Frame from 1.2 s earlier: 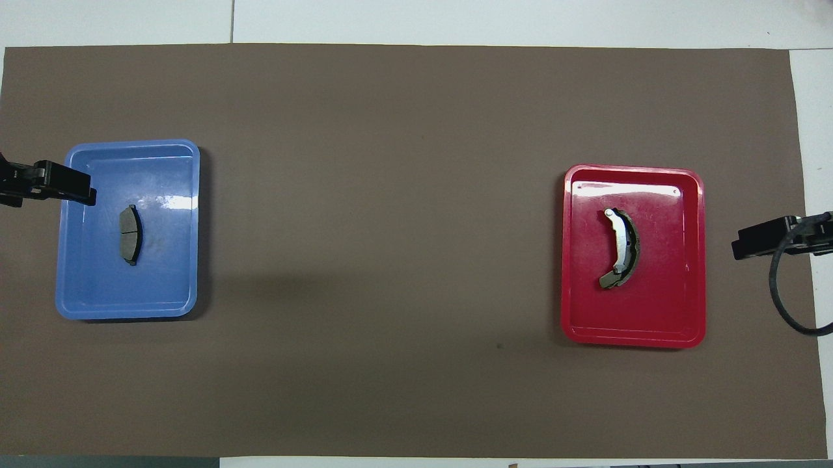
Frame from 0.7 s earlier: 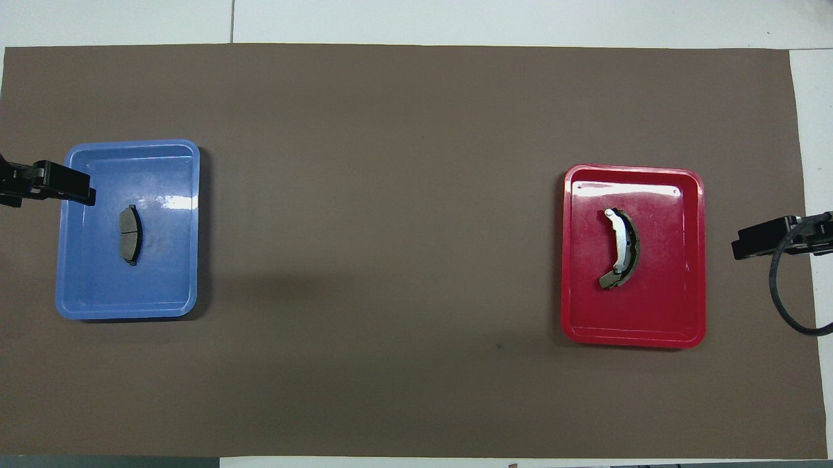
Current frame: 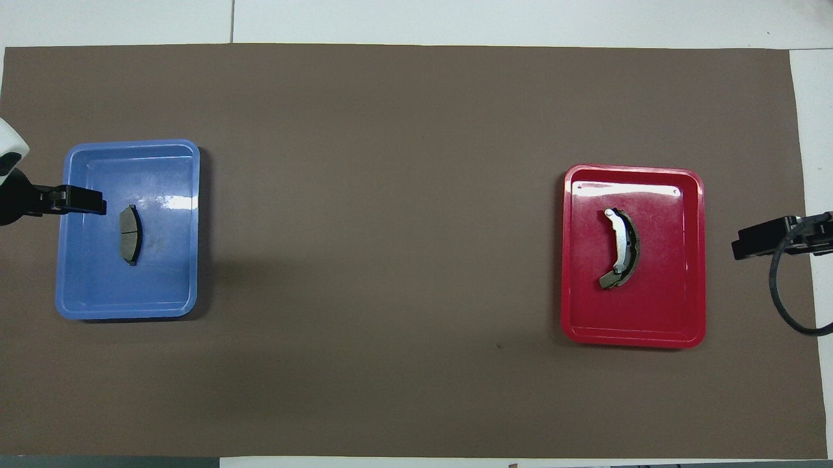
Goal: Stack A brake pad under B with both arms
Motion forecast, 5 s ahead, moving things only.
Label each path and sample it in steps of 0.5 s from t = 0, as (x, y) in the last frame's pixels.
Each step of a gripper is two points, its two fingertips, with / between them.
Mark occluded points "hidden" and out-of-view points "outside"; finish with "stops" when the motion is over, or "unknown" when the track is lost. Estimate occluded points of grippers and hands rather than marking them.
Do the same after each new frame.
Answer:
small dark gray brake pad: (130, 234) (130, 234) (130, 234) (133, 230) (195, 223) (315, 230) (376, 231) (384, 229) (384, 229) (384, 229) hidden
curved silver and dark brake shoe: (621, 248) (621, 248) (621, 248) (621, 248) (621, 248) (621, 248) (623, 247) (627, 238) (630, 224) (496, 225) hidden
robot's left gripper: (94, 204)/(33, 207) (145, 225)/(98, 228) (144, 231)/(102, 234) (136, 229)/(117, 230) (192, 211)/(173, 212) (335, 232)/(316, 233) (389, 223)/(371, 224) (396, 221)/(366, 223) (325, 189)/(275, 193) (165, 181)/(108, 185) (51, 187)/outside
robot's right gripper: (814, 246)/(739, 250) (800, 231)/(728, 235) (706, 226)/(648, 231) (672, 227)/(624, 230) (660, 235)/(615, 237) (647, 248)/(608, 250) (635, 249)/(615, 250) (648, 234)/(626, 235) (652, 222)/(628, 225) (510, 223)/(486, 227) (396, 236)/(375, 239)

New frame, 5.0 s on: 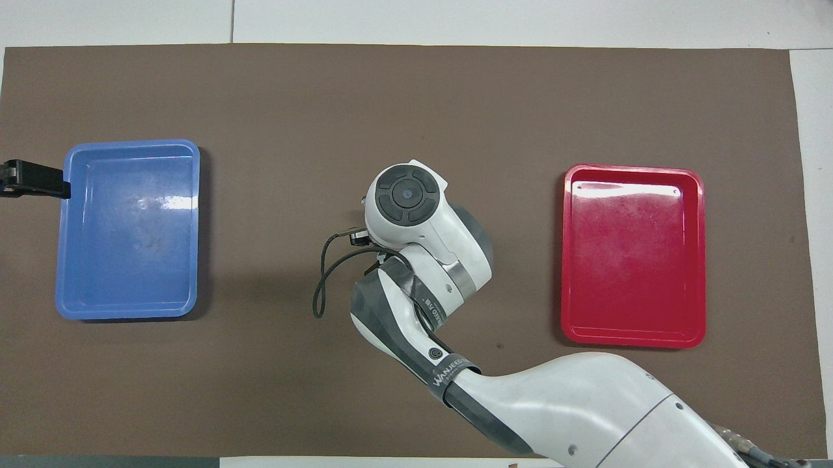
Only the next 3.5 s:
robot's left gripper: (56, 188)/outside (48, 197)/outside (55, 204)/outside stops
robot's right gripper: (399, 236)/(378, 240) (401, 222)/(380, 225) (403, 227)/(383, 230) (402, 228)/(381, 232) (447, 202)/(398, 208) (678, 194)/(610, 190) outside/(774, 237) outside/(787, 242)

